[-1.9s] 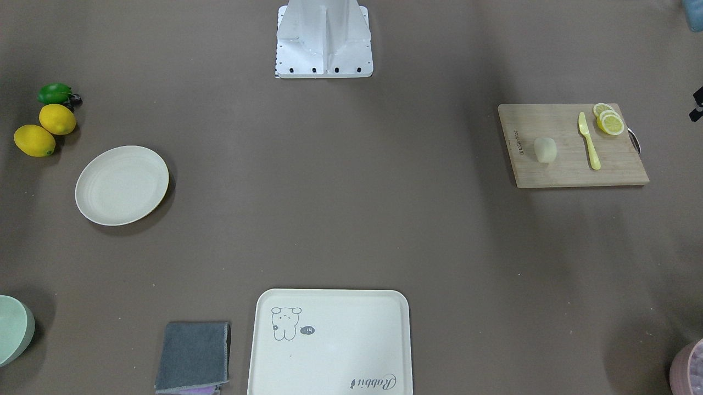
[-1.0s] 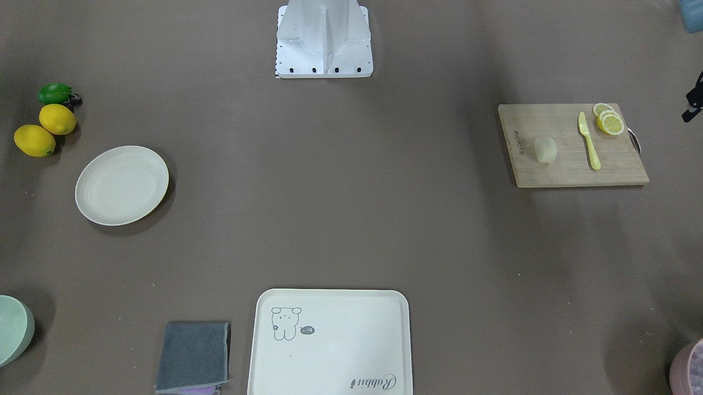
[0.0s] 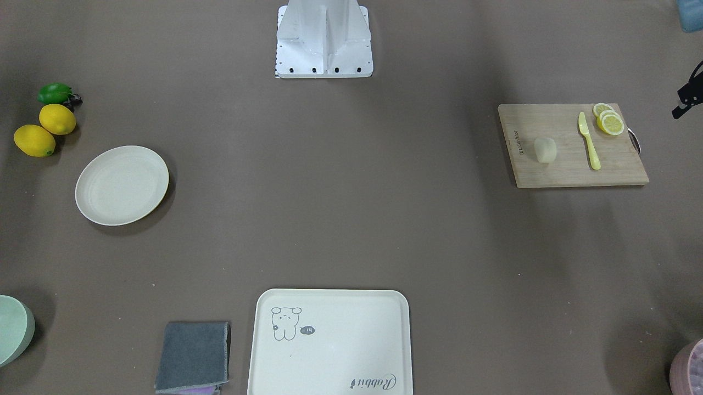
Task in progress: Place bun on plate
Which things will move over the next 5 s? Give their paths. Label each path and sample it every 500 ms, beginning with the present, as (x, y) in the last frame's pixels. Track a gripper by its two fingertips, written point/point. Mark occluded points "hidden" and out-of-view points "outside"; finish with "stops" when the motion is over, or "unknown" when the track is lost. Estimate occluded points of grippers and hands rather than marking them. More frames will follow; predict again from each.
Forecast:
round cream plate: (122, 185) (122, 185) (122, 185) (122, 185) (122, 185) (141, 184) (199, 180) (257, 176) (291, 170) (321, 164) (341, 160)
robot's left gripper: outside/(676, 117) outside/(674, 111) outside/(673, 110) outside/(672, 110) outside/(672, 109) outside/(669, 108) outside/(668, 107) outside/(668, 108) (697, 117)/(663, 111) (645, 123)/(615, 121) (593, 136)/(563, 136)
robot's right gripper: outside outside (4, 171)/outside (60, 175)/(22, 188) (86, 180)/(53, 192) (87, 192)/(75, 195) (95, 194)/(93, 194) (207, 182)/(206, 182) (298, 155)/(296, 155) (304, 158)/(302, 158) (316, 159)/(294, 162)

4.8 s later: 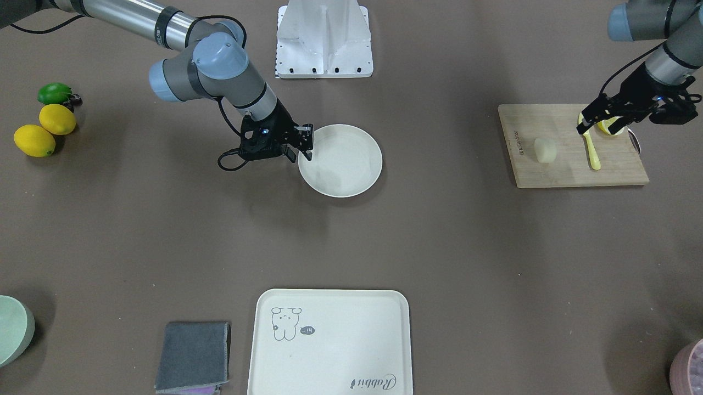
pale bun: (545, 149) (544, 150) (543, 150) (513, 150) (458, 150) (403, 150) (377, 151) (351, 151) (333, 151) stops
robot's left gripper: (610, 132)/(579, 131) (575, 141)/(546, 141) (556, 149)/(531, 148) (541, 153)/(533, 152) (487, 155)/(485, 155) (405, 150)/(402, 151) (351, 141)/(345, 141) (340, 147)/(328, 148) (342, 150)/(328, 151) (353, 144)/(322, 146) (398, 139)/(359, 140)
robot's right gripper: (312, 159)/(300, 161) (313, 162)/(279, 166) (290, 170)/(256, 173) (269, 175)/(234, 178) (228, 186)/(192, 190) (145, 194)/(108, 201) (93, 185)/(55, 195) (73, 183)/(35, 192) (72, 181)/(34, 190) (72, 181)/(34, 190) (53, 184)/(14, 193)

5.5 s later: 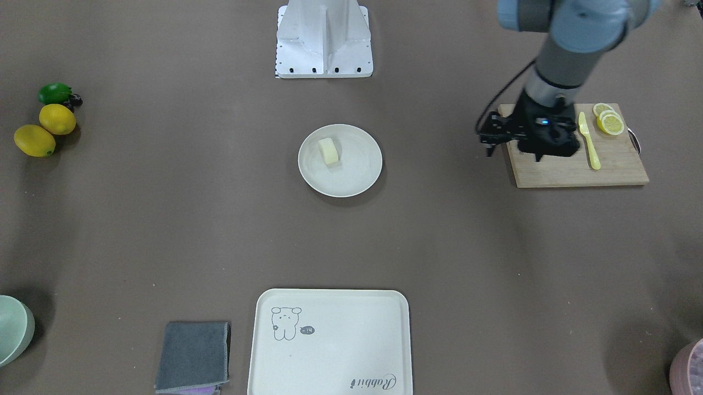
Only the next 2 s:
robot's left gripper: (534, 158)/(490, 153) (699, 156)/(650, 144) outside/(686, 134) stops

